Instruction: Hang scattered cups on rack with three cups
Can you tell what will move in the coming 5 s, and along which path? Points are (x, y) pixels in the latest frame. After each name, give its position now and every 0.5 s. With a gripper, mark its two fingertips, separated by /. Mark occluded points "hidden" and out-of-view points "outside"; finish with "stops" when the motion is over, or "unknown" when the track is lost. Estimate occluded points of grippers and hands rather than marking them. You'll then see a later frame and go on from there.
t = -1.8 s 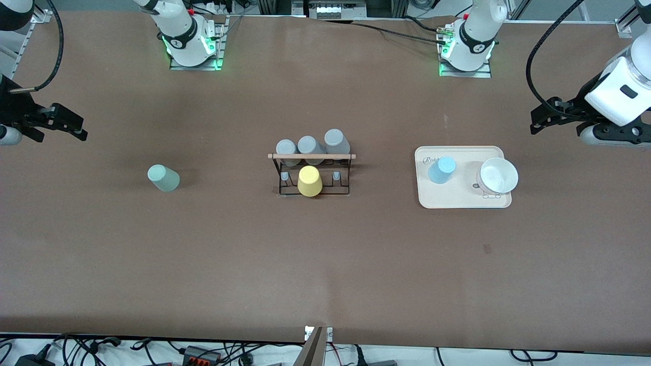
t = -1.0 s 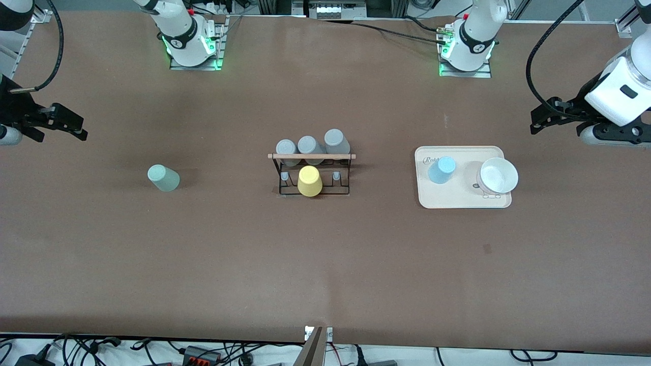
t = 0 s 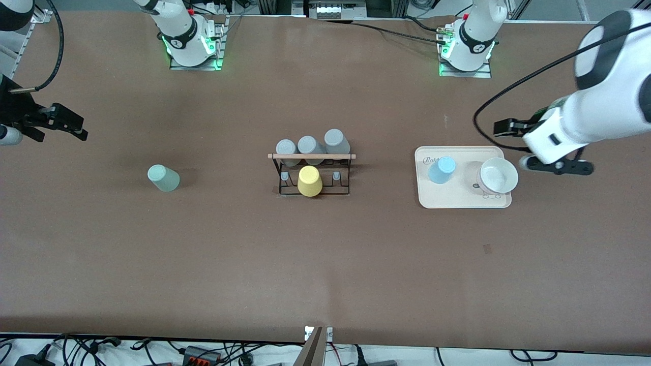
blue cup: (441, 170) (441, 170) (441, 170) (441, 170) (443, 172) (439, 176) (402, 182) (366, 181) (340, 180) stops
robot's left gripper: (497, 134)/(533, 137) (452, 163)/(484, 166) (438, 164)/(465, 167) (433, 166)/(460, 169) (435, 166)/(453, 168) (433, 166)/(455, 172) (391, 170)/(414, 175) (341, 170)/(364, 172) (328, 171)/(351, 172) (325, 172)/(347, 173) (325, 171)/(345, 173)
robot's right gripper: (44, 138)/(84, 137) (47, 137)/(86, 136) (50, 138)/(89, 137) (61, 147)/(98, 145) (67, 153)/(104, 151) (68, 153)/(104, 152) (67, 154)/(104, 152) (72, 156)/(108, 155) (87, 166)/(121, 164) (95, 172)/(129, 170) (95, 172)/(129, 170)

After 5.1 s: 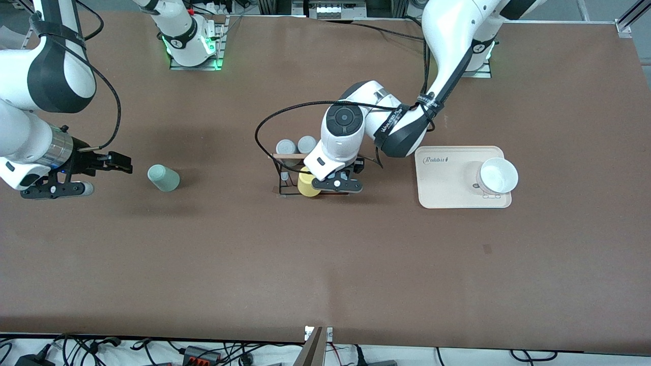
mint green cup: (164, 178) (164, 178) (164, 178) (164, 178) (164, 178) (164, 178) (164, 178) (161, 179) (160, 185) (183, 188) (233, 183)
robot's left gripper: (325, 171)/(346, 173) (321, 171)/(349, 173) (335, 173)/(367, 174) (439, 164)/(476, 166) (528, 154)/(569, 157) (548, 146)/(588, 148) (543, 146)/(583, 149) stops
robot's right gripper: (95, 172)/(129, 170) (95, 172)/(129, 170) (96, 175)/(130, 173) (115, 176)/(145, 174) (135, 173)/(163, 173) (142, 173)/(168, 174) (143, 173)/(169, 174) (150, 174)/(168, 175) (139, 180)/(159, 180) (168, 182)/(191, 180) (216, 177)/(239, 173)

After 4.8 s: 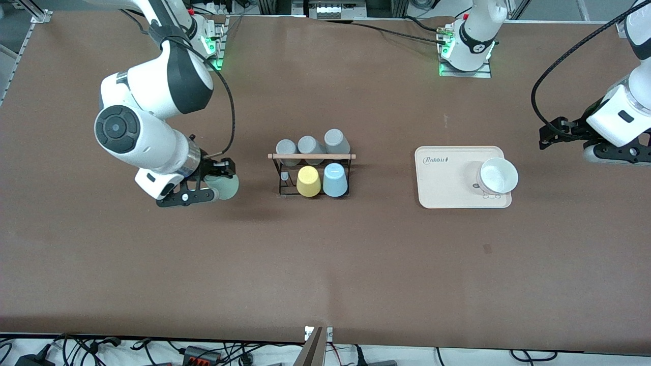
mint green cup: (222, 185) (256, 179) (274, 179) (281, 180) (284, 180) stops
robot's left gripper: (542, 146)/(583, 149) (541, 146)/(582, 149) (541, 146)/(582, 149) (541, 146)/(582, 149) (541, 146)/(582, 149) (541, 146)/(582, 149) (541, 146)/(582, 149) (546, 147)/(588, 150) (550, 149)/(592, 151) (554, 142)/(596, 145) (554, 142)/(596, 144)
robot's right gripper: (206, 178)/(228, 175) (239, 172)/(261, 168) (260, 168)/(282, 165) (263, 171)/(285, 167) (268, 170)/(289, 166) (270, 172)/(291, 169) (273, 176)/(294, 172) (263, 180)/(294, 175) (213, 183)/(249, 182) (128, 188)/(166, 192) (42, 179)/(81, 181)

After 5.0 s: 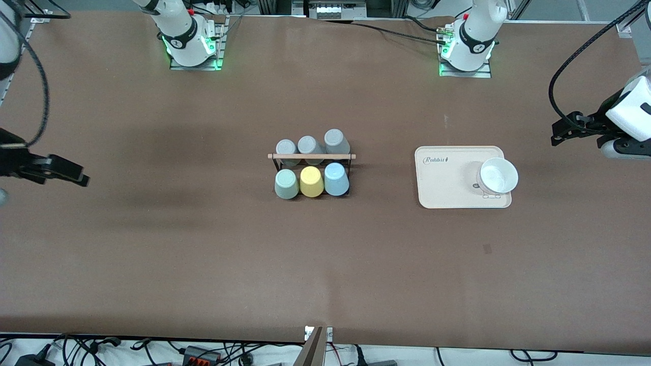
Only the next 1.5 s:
robot's right gripper: (47, 180)/(86, 182) (25, 163)/(68, 164) (44, 141)/(84, 141) (45, 134)/(84, 134)

